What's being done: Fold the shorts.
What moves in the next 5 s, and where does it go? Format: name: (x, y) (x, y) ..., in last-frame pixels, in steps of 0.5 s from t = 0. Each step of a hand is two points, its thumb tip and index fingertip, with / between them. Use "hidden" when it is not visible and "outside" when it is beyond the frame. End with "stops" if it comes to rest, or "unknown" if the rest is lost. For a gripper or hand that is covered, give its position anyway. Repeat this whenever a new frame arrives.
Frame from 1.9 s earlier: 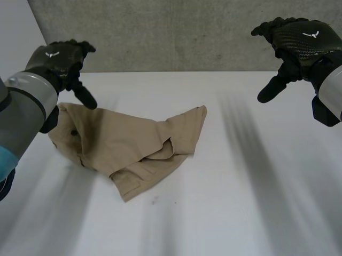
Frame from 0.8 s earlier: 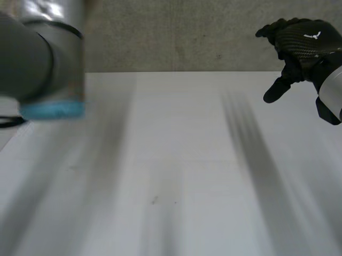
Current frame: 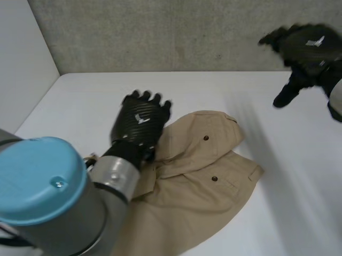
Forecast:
khaki shorts: (172, 183) (172, 183) (172, 183) (171, 182) (170, 182) (170, 182) (169, 181) (170, 142) (159, 106) (175, 128) (171, 147)
left robot hand: (151, 158)/(168, 103) (142, 199)/(157, 141) (132, 241)/(145, 179) (140, 243)/(151, 198) (148, 246)/(157, 217) (151, 241)/(159, 222) (145, 226)/(151, 212) (111, 155)/(115, 133) outside (91, 33)/(93, 22) (94, 51)/(95, 39)
right robot hand: (276, 105)/(260, 42) (267, 143)/(248, 99) (259, 181)/(237, 156) (255, 173)/(238, 153) (251, 165)/(240, 150) (251, 164)/(241, 150) (251, 165)/(241, 152) (275, 124)/(269, 110) (296, 46)/(297, 27) (263, 64)/(262, 51) (256, 83)/(254, 70)

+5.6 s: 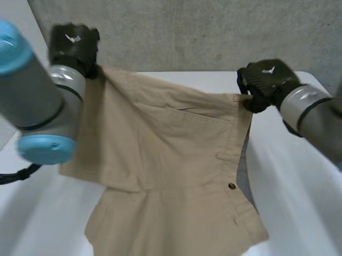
khaki shorts: (166, 170) (171, 147) (173, 157) (173, 157) (173, 157) (175, 155) (183, 154) (186, 150) (189, 145) stops
left robot hand: (96, 74)/(98, 60) (118, 62)/(118, 18) (106, 99)/(106, 43) (112, 219)/(120, 167) (114, 234)/(123, 187) (114, 214)/(120, 187) (103, 189)/(107, 175) (115, 154)/(118, 142) (127, 119)/(130, 108) (134, 116)/(141, 82) (139, 126)/(146, 89)
right robot hand: (246, 105)/(244, 93) (245, 89)/(239, 46) (248, 129)/(231, 82) (254, 180)/(238, 153) (250, 174)/(244, 164) (256, 175)/(249, 164) (271, 181)/(264, 169) (265, 157)/(257, 144) (258, 132)/(249, 118) (252, 124)/(240, 91) (243, 131)/(233, 95)

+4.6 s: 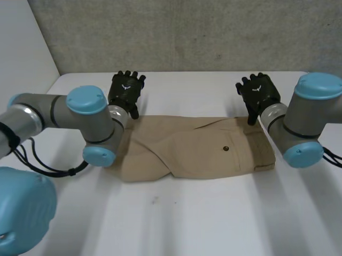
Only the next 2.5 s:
khaki shorts: (190, 147) (191, 146) (189, 143) (189, 142) (192, 146) (206, 152)
left robot hand: (136, 117)/(143, 77) (139, 129)/(147, 92) (134, 113)/(141, 76) (128, 128)/(134, 86) (122, 155)/(129, 109) (116, 161)/(123, 110)
right robot hand: (251, 123)/(238, 86) (242, 133)/(232, 97) (248, 110)/(240, 70) (258, 139)/(249, 104) (267, 156)/(262, 137) (271, 133)/(262, 119)

